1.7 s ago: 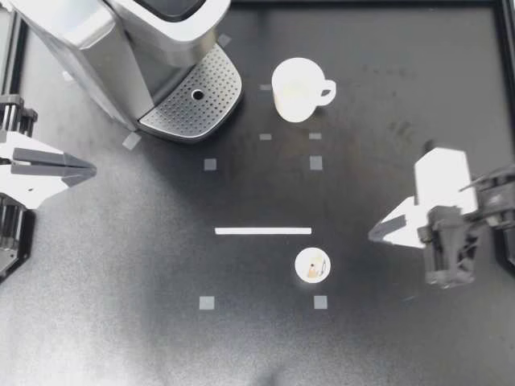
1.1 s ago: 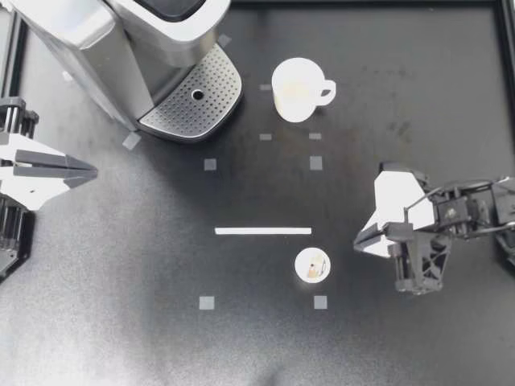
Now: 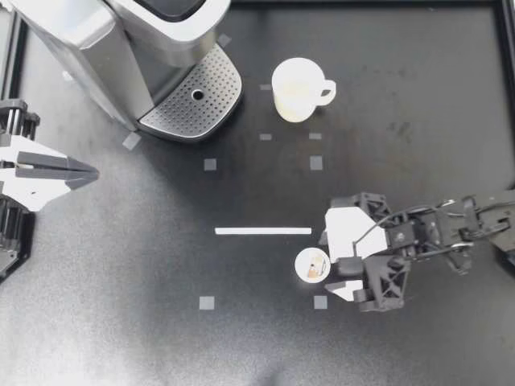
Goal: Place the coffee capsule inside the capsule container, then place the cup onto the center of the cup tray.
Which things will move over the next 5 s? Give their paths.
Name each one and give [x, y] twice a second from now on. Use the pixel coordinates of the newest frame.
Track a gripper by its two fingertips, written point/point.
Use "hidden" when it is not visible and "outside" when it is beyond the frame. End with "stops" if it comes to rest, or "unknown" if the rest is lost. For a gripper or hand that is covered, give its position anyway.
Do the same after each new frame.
white coffee capsule with red label: [312, 265] [312, 266] [310, 266] [307, 258] [310, 247] [311, 243] stops
robot's left gripper: [85, 168]/[85, 172] [85, 168]/[85, 172] [85, 168]/[85, 172] [125, 169]/[125, 172] [173, 149]/[173, 153] [189, 93]/[189, 96] [190, 80]/[191, 82] [193, 62]/[194, 63] [181, 41]/[181, 43] outside outside
robot's right gripper: [333, 293]/[326, 231] [319, 295]/[312, 234] [314, 285]/[310, 244] [312, 279]/[308, 234] [318, 261]/[317, 216] stops

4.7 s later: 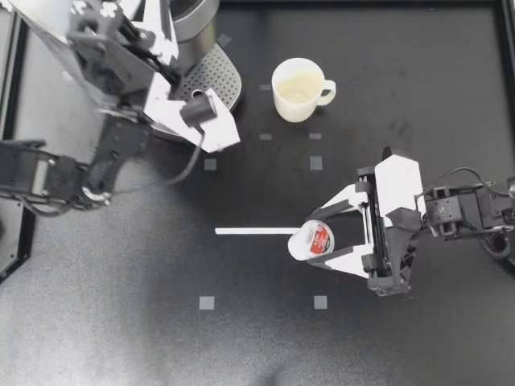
white coffee capsule with red label: [311, 240] [309, 239] [298, 210] [287, 182] [273, 147] [247, 85] [221, 24] [212, 11] [207, 11] stops
silver coffee machine lid: [167, 10] [163, 6] [155, 4] [148, 3] stops
robot's right gripper: [317, 260]/[315, 216] [316, 258]/[314, 213] [314, 258]/[312, 213] [309, 257]/[307, 211] [284, 146]/[292, 95] [252, 39]/outside [219, 26]/outside [207, 26]/outside [204, 30]/outside [203, 34]/outside [198, 28]/outside

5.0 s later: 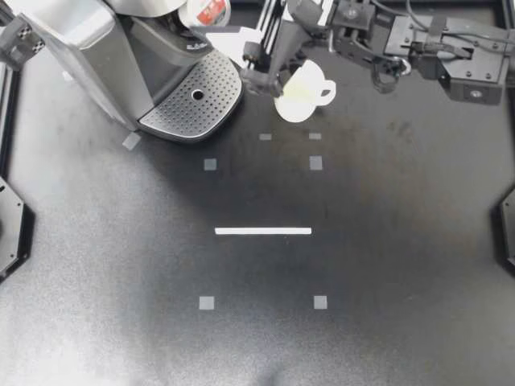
white coffee capsule with red label: [204, 10] [195, 14] [191, 14] [191, 14] hidden hidden hidden hidden hidden hidden hidden
silver coffee machine lid: [145, 3] [145, 3] [145, 3] [147, 4] [157, 7] [165, 10] [167, 11] [168, 12] stops
robot's left gripper: outside outside outside outside outside outside outside [161, 4]/[163, 6] [172, 5]/[174, 8] outside [133, 88]/[135, 91]
robot's right gripper: [198, 28]/outside [187, 38]/outside [208, 36]/outside [273, 49]/outside [316, 62]/[329, 22] [332, 64]/[344, 23] [336, 67]/[348, 27] [336, 68]/[348, 28] [331, 74]/[342, 34] [342, 57]/[352, 18] [357, 82]/[357, 50]

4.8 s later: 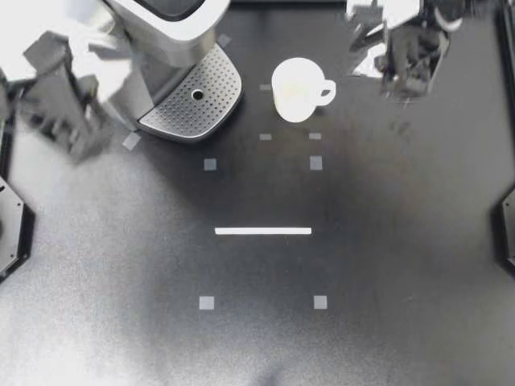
white mug: [299, 89] [299, 89] [299, 89] [299, 89] [299, 89] [298, 87] [282, 81] [232, 87] [209, 77] [204, 75] [203, 76]
robot's left gripper: [131, 53]/[133, 56] [133, 107]/[134, 110] [116, 97]/[117, 101] [97, 67]/[99, 71] [94, 65]/[96, 68] [93, 64]/[95, 68] [93, 64]/[95, 68] [93, 64]/[95, 68] [85, 60]/[87, 63] stops
robot's right gripper: [355, 74]/[357, 39] [352, 91]/[353, 48] [343, 95]/[347, 52] [333, 104]/[337, 62] [327, 97]/[328, 77] [328, 93]/[329, 84] [318, 79]/[318, 70] [259, 86]/[259, 77] [239, 78]/[239, 69] [232, 76]/[233, 66] [234, 90]/[236, 52]

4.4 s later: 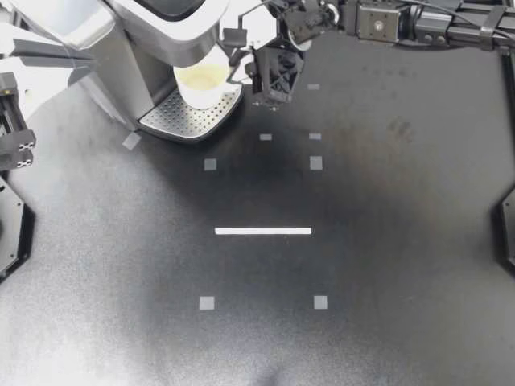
robot's left gripper: [81, 60]/[83, 63] [82, 60]/[83, 64] outside outside outside outside outside outside outside outside outside
robot's right gripper: [232, 76]/[233, 67] [231, 89]/[232, 51] [262, 81]/[266, 42] [288, 73]/[292, 54] [293, 77]/[296, 60] [294, 77]/[298, 60] [297, 81]/[300, 64] [297, 79]/[300, 62] [296, 78]/[300, 61] [298, 80]/[301, 64] [300, 83]/[303, 66]

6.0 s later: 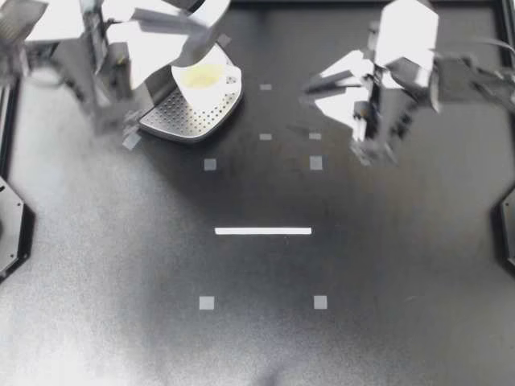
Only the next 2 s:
robot's left gripper: [197, 31]/[198, 35] [164, 92]/[164, 96] [152, 118]/[152, 121] [149, 131]/[149, 134] [145, 132]/[145, 136]
robot's right gripper: [309, 101]/[314, 82] [324, 134]/[328, 114] [339, 143]/[341, 132] [348, 151]/[349, 142] [376, 148]/[377, 139]

